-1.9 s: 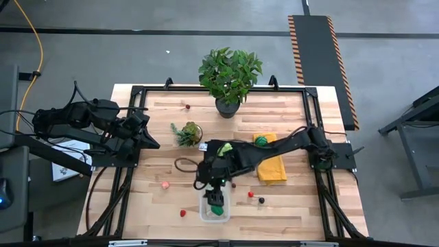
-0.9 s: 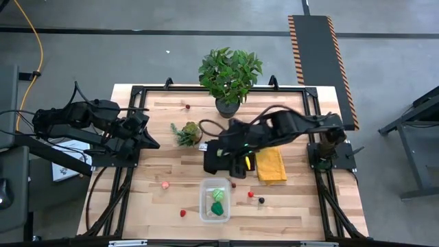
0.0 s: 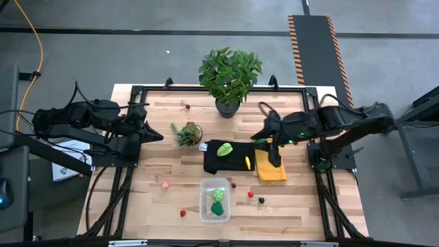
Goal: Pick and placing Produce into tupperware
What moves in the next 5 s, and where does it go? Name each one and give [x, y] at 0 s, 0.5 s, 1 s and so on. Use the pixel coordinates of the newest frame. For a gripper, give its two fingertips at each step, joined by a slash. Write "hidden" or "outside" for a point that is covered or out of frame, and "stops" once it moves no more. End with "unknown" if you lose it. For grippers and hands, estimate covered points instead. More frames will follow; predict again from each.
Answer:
robot's left gripper: [163, 138]/[163, 138] [168, 137]/[168, 137] [177, 141]/[177, 141] [182, 142]/[182, 142] [182, 142]/[182, 142] [186, 139]/[186, 139] [186, 140]/[186, 140] [186, 141]/[186, 141] [185, 142]/[185, 142] [185, 142]/[185, 142] [180, 154]/[180, 154]
robot's right gripper: [250, 146]/[251, 139] [259, 156]/[260, 152] [264, 173]/[263, 169] [272, 161]/[273, 155] [271, 154]/[272, 143] [262, 151]/[267, 136] [258, 148]/[266, 135] [256, 143]/[267, 134] [256, 141]/[271, 139] [253, 140]/[267, 140] [254, 136]/[268, 137]

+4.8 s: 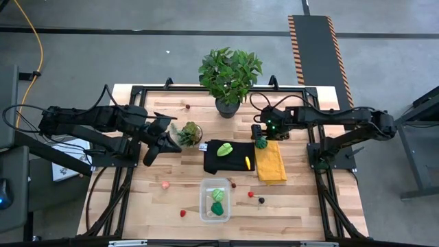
robot's right gripper: [251, 138]/[265, 139] [261, 134]/[278, 135] [258, 142]/[274, 142] [254, 140]/[271, 138] [252, 137]/[269, 136] [253, 136]/[270, 134] [252, 135]/[268, 133] [251, 138]/[268, 137] [253, 140]/[270, 138] [253, 132]/[270, 131] [256, 137]/[273, 137]

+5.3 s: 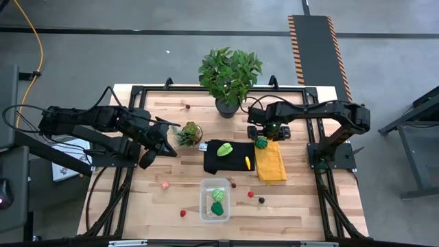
striped toy watermelon: [261, 142] [261, 142] [261, 142] [261, 142] [261, 142] [261, 142] [261, 143] [260, 144] [259, 146] [257, 150] [246, 166]
robot's left gripper: [176, 155]/[176, 156] [176, 156]/[176, 156] [176, 156]/[176, 156] [176, 156]/[176, 156] [176, 156]/[176, 156] [176, 156]/[176, 156] [176, 156]/[176, 156] [176, 156]/[176, 156] [176, 156]/[176, 156] [180, 149]/[180, 149] [188, 137]/[188, 137]
robot's right gripper: [256, 140]/[272, 141] [254, 141]/[270, 142] [252, 143]/[268, 144] [253, 144]/[268, 145] [253, 145]/[267, 146] [254, 145]/[266, 146] [254, 145]/[266, 146] [254, 145]/[266, 145] [253, 147]/[265, 147] [247, 155]/[257, 153] [242, 174]/[247, 169]

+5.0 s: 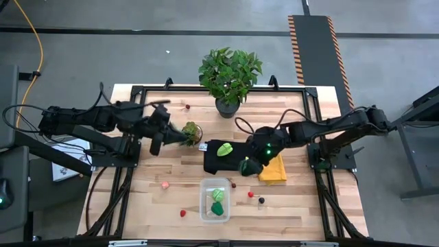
striped toy watermelon: [246, 166] [241, 174] [234, 166] [227, 164] [219, 169] [211, 175] [211, 180] [214, 183] [214, 186] hidden hidden
robot's left gripper: [188, 137]/[188, 137] [188, 138]/[188, 138] [182, 144]/[182, 144] [178, 142]/[178, 142] [162, 139]/[162, 139] [145, 136]/[145, 136] [145, 140]/[145, 140] stops
robot's right gripper: [242, 174]/[247, 169] [241, 182]/[239, 175] [233, 174]/[229, 167] [226, 171]/[222, 163] [217, 177]/[215, 166] [208, 187]/[209, 175] [212, 190]/[215, 177] [213, 194]/[217, 181] [216, 197]/[219, 184] [216, 197]/[219, 184] [217, 200]/[219, 187]

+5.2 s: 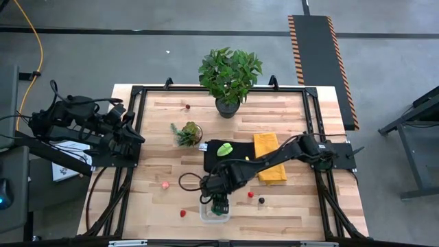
robot's right gripper: [217, 201]/[219, 188] [217, 202]/[217, 189] [217, 204]/[217, 190] [216, 204]/[216, 190] [217, 206]/[216, 192] [217, 207]/[215, 192] [217, 208]/[216, 194] [217, 209]/[216, 192] [215, 206]/[215, 191] [213, 194]/[215, 181] [221, 174]/[223, 161]

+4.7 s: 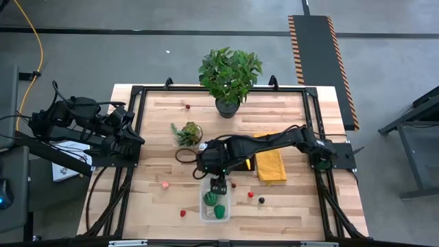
robot's left gripper: [145, 143]/[145, 143] [145, 143]/[145, 143] [146, 142]/[146, 142] [145, 143]/[145, 143] [145, 143]/[145, 143] [145, 142]/[145, 142] [146, 140]/[146, 140] [149, 133]/[149, 133] stops
robot's right gripper: [214, 184]/[216, 172] [221, 171]/[223, 158] [223, 165]/[225, 152] [223, 158]/[226, 145] [211, 147]/[216, 135] [217, 121]/[221, 108] [238, 123]/[242, 112] [254, 145]/[260, 140] [253, 158]/[260, 151] [246, 159]/[255, 153] [245, 162]/[253, 158]

